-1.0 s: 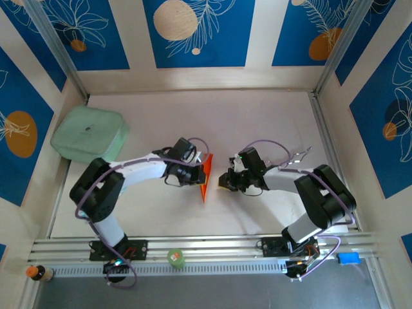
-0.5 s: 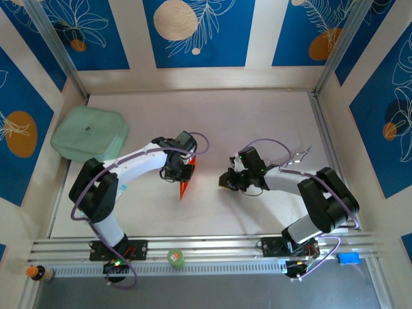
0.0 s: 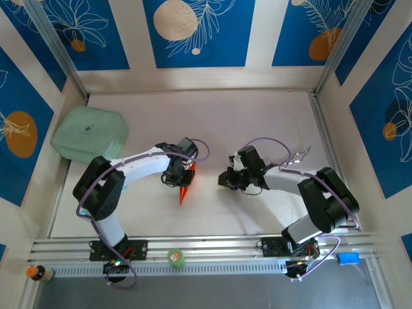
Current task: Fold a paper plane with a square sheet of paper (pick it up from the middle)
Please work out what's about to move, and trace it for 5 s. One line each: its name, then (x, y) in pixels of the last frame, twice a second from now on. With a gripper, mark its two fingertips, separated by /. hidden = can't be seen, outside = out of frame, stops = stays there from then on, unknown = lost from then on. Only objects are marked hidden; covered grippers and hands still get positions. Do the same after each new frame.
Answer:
orange paper plane: (187, 179) (189, 180) (190, 179) (191, 178) (192, 178) (192, 176) stops
robot's left gripper: (185, 186)/(185, 186) (186, 186)/(187, 187) (186, 187)/(189, 187) (187, 188)/(189, 189) (186, 189)/(191, 189) (185, 187)/(193, 187) (186, 184)/(195, 184) (187, 184)/(196, 184) (187, 183)/(196, 183) (181, 168)/(194, 167) (117, 156)/(142, 155)
robot's right gripper: (218, 183)/(220, 184) (218, 183)/(219, 183) (218, 183)/(219, 183) (218, 182)/(219, 183) (218, 182)/(219, 183) (218, 182)/(219, 183) (218, 182)/(220, 183) (219, 182)/(220, 182) (221, 177)/(222, 177) (235, 161)/(240, 163) (265, 149)/(278, 150)

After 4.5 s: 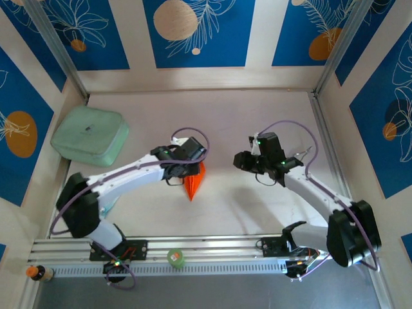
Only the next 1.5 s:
robot's left gripper: (181, 168)/(193, 167) (117, 156)/(141, 155) (116, 153)/(139, 152) (118, 149)/(140, 149)
robot's right gripper: (236, 161)/(240, 162) (265, 149)/(278, 150) (262, 149)/(278, 148) (260, 145)/(280, 145)

